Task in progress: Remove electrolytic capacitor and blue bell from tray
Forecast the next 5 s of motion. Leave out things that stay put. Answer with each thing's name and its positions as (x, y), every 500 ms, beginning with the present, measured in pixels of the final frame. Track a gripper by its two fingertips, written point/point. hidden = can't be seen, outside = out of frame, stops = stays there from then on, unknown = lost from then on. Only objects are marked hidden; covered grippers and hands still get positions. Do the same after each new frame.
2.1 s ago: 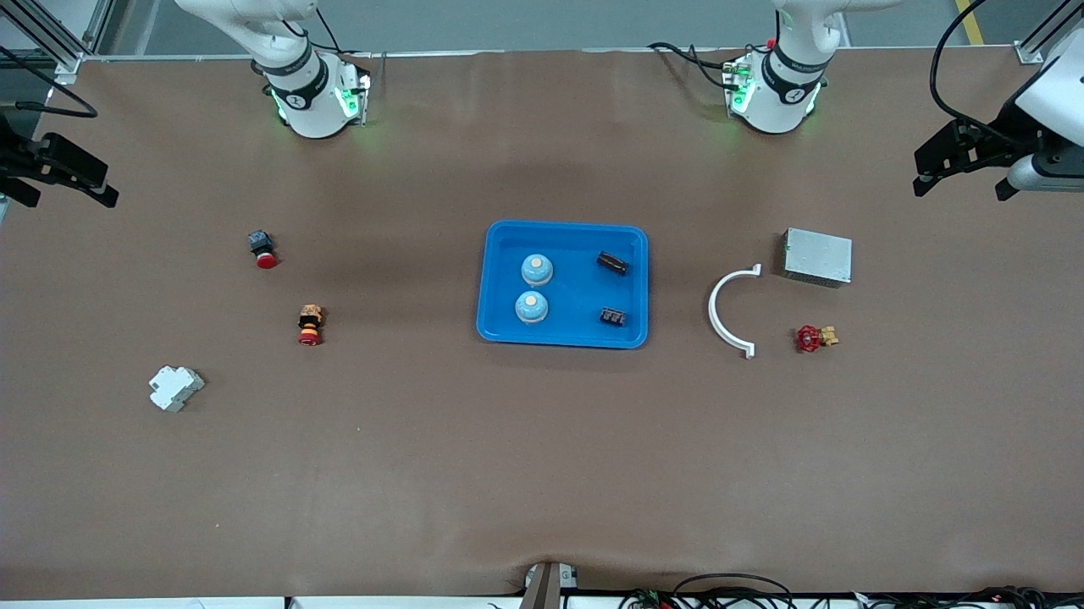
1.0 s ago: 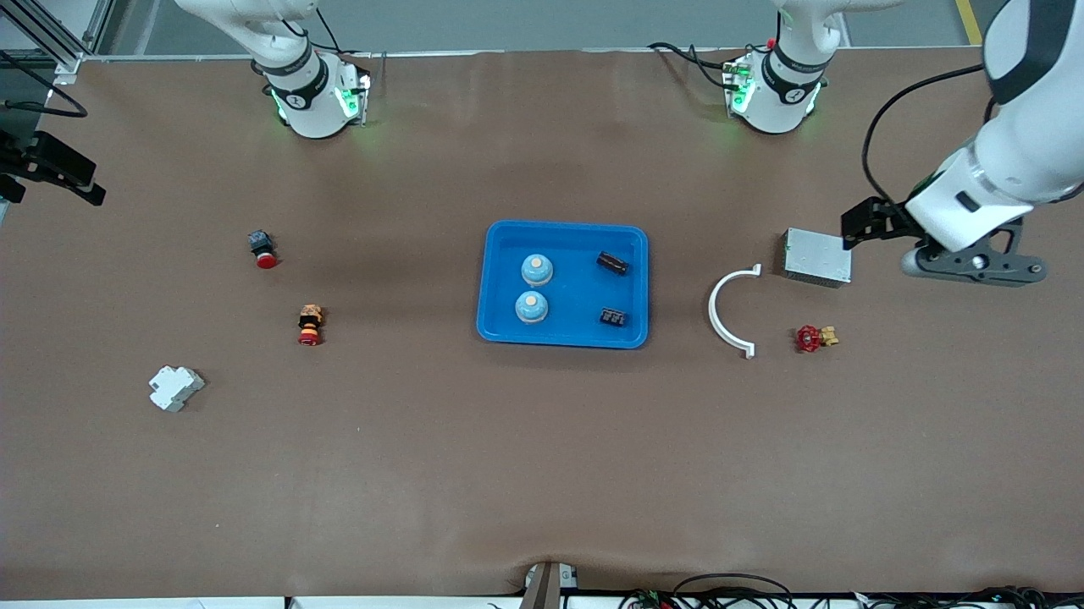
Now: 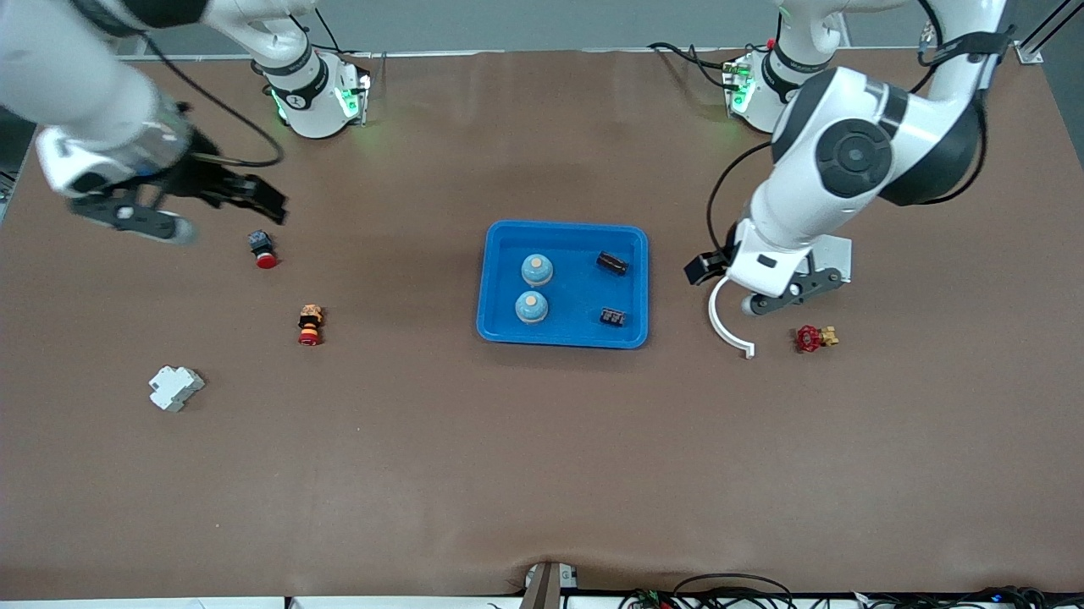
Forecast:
long black electrolytic capacitor: (611, 262) (611, 262) (611, 262) (611, 262) (611, 262) (630, 280) (660, 311) (694, 323) (729, 323) (764, 323) (772, 320)
robot's left gripper: (699, 279)/(750, 261) (649, 281)/(690, 252) (626, 283)/(655, 250) (613, 281)/(629, 246) (611, 273)/(626, 244) (613, 279)/(619, 268) (644, 313)/(650, 301) (748, 347)/(756, 335) (791, 336)/(800, 324) (785, 316)/(794, 304) (769, 320)/(776, 309)
robot's right gripper: (223, 202)/(280, 217) (372, 204)/(420, 224) (400, 205)/(444, 228) (450, 212)/(488, 238) (467, 231)/(501, 259) (482, 238)/(513, 266) (500, 242)/(531, 270) (512, 250)/(541, 279) (518, 252)/(545, 281) (522, 253)/(549, 281) (530, 258)/(550, 278)

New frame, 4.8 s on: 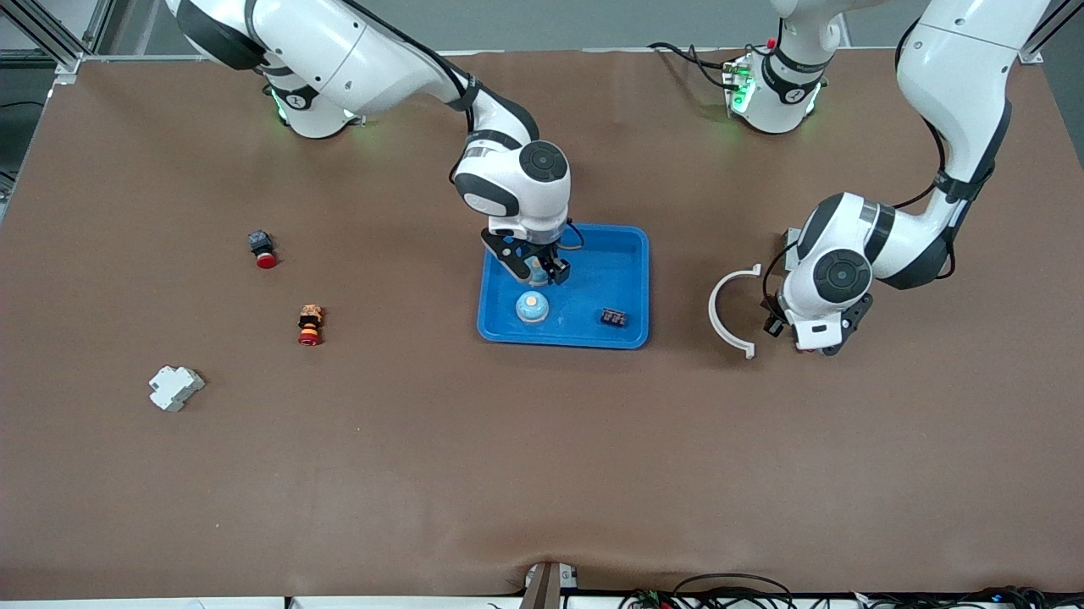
blue bell: (537, 269) (537, 271) (526, 277) (459, 287) (352, 301) (267, 315) (238, 325) (233, 327) (240, 325) stops
robot's left gripper: (776, 316)/(783, 305) (765, 322)/(774, 310) (775, 346)/(798, 309) (734, 349)/(757, 306) (643, 338)/(660, 295) (607, 332)/(619, 293) (610, 338)/(619, 303) (610, 335)/(619, 303) (613, 326)/(617, 312) (622, 326)/(628, 312) (682, 342)/(690, 327)
robot's right gripper: (526, 255)/(550, 281) (532, 260)/(550, 279) (522, 259)/(541, 279) (439, 272)/(465, 291) (315, 287)/(346, 300) (246, 302)/(279, 312) (215, 317)/(248, 323) (219, 319)/(249, 324) (227, 315)/(255, 319) stops

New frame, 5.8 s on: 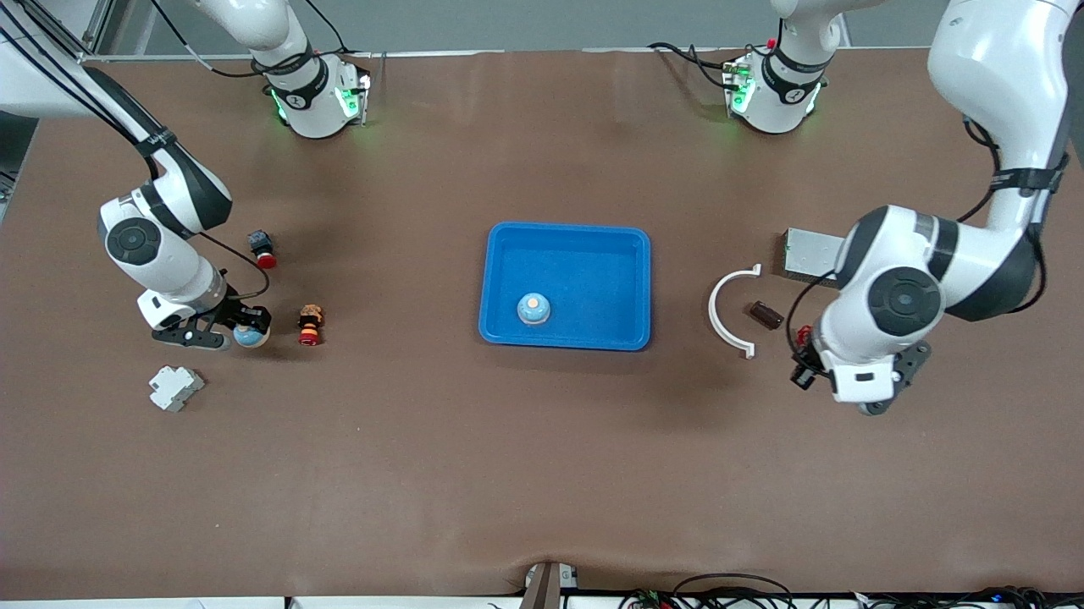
short black electrolytic capacitor: (805, 374) (865, 375) (890, 374) (892, 375) (879, 369) (866, 363) (855, 360) (851, 364) (851, 370) stops
robot's left gripper: (801, 369)/(812, 354) (862, 373)/(876, 360) (892, 370)/(907, 359) (885, 375)/(899, 365) (872, 371)/(887, 364) (865, 366)/(882, 364) (860, 366)/(877, 367) (853, 372)/(870, 374) (846, 376)/(875, 378) (848, 382)/(898, 380) (893, 385)/(952, 375)
robot's right gripper: (234, 325)/(261, 329) (228, 323)/(270, 329) (212, 323)/(260, 330) (287, 302)/(334, 320) (371, 274)/(412, 300) (443, 269)/(477, 298) (487, 273)/(517, 305) (514, 279)/(542, 310) (517, 285)/(544, 317) (519, 289)/(545, 320) (524, 297)/(541, 317)

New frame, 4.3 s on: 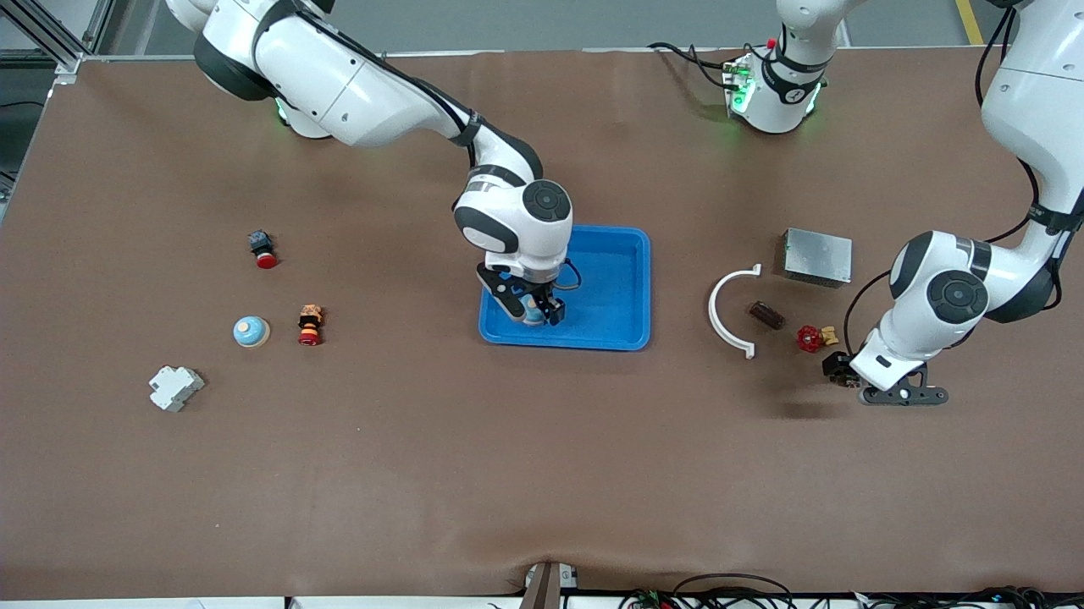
blue bell: (534, 308) (537, 300) (540, 292) (515, 290) (446, 301) (358, 324) (276, 348) (259, 349) (242, 357) (229, 367) (230, 375)
robot's left gripper: (836, 378)/(882, 377) (877, 383)/(932, 377) (913, 380)/(975, 369) (923, 368)/(988, 354) (934, 347)/(1001, 331) (941, 316)/(1013, 304) (956, 267)/(1031, 261) (936, 218)/(1013, 210) (945, 184)/(1023, 176) (942, 178)/(1021, 172) (952, 185)/(1031, 177)
robot's right gripper: (518, 289)/(544, 320) (521, 293)/(543, 318) (526, 292)/(544, 313) (510, 267)/(530, 289) (431, 285)/(456, 306) (323, 313)/(352, 331) (262, 338)/(293, 351) (245, 341)/(275, 351) (225, 351)/(254, 359) (213, 362)/(242, 369) (214, 368)/(242, 375)

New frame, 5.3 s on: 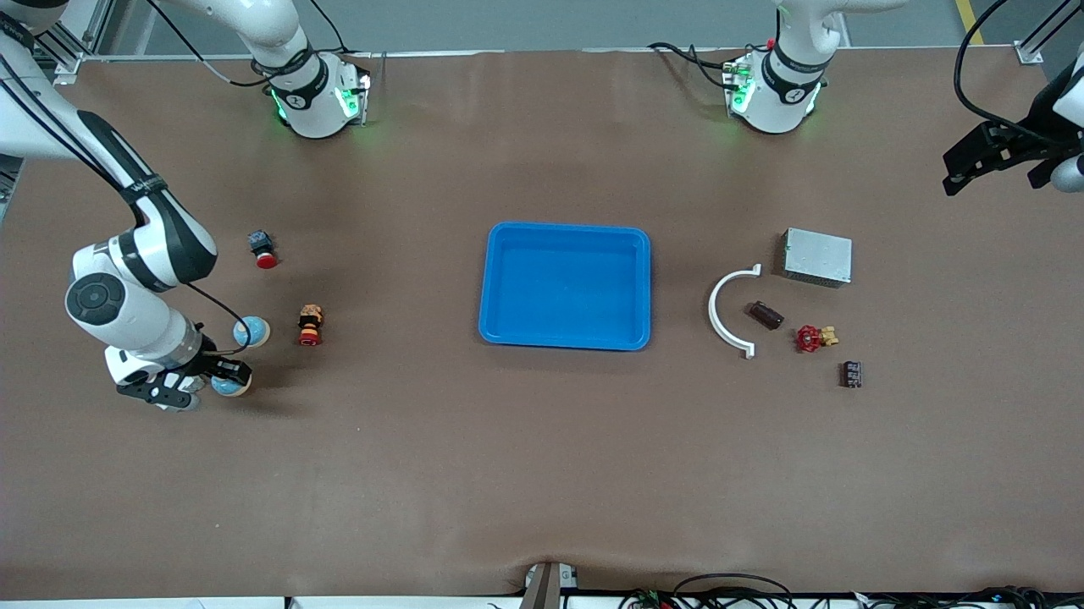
robot's right gripper: (214, 373)/(242, 380) (211, 380)/(239, 386) (214, 383)/(242, 389) (215, 385)/(243, 391) (210, 385)/(249, 394) (203, 384)/(246, 392) (191, 374)/(239, 381) (190, 365)/(241, 370) (191, 360)/(244, 366) (147, 332)/(207, 337) (95, 276)/(159, 281)

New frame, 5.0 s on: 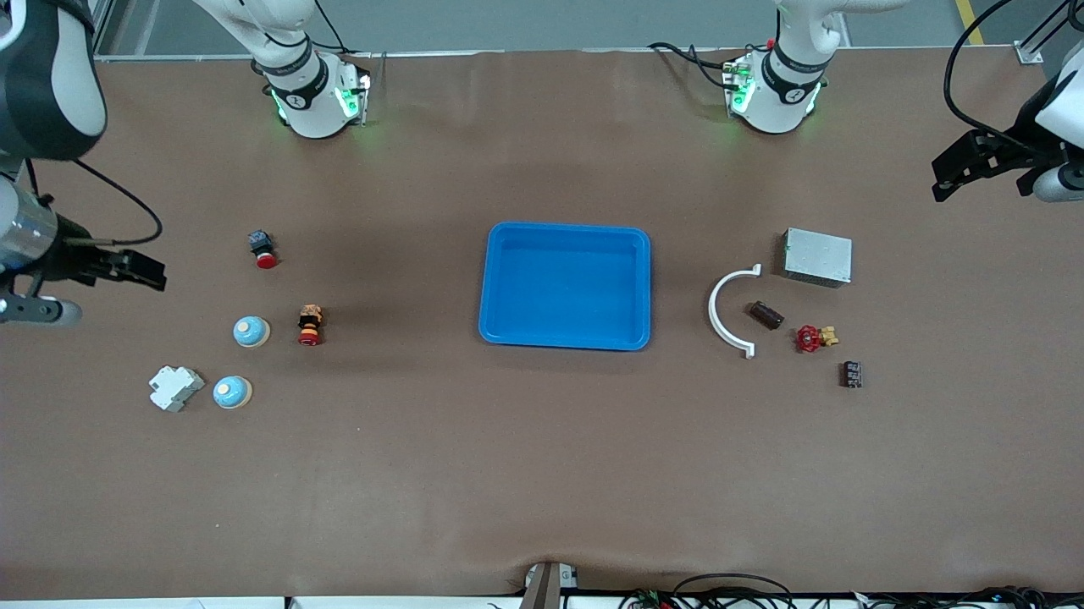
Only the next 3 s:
robot's left gripper: (938, 196)/(1016, 190) (938, 196)/(1016, 191) (930, 195)/(1008, 191) (930, 198)/(1008, 194) (931, 200)/(1009, 196) (927, 198)/(1007, 194) (910, 194)/(985, 194)
robot's right gripper: (97, 279)/(161, 284) (72, 223)/(140, 229) (63, 197)/(133, 203) (63, 194)/(133, 197) (60, 193)/(131, 196) (79, 191)/(147, 192) (70, 168)/(139, 168)

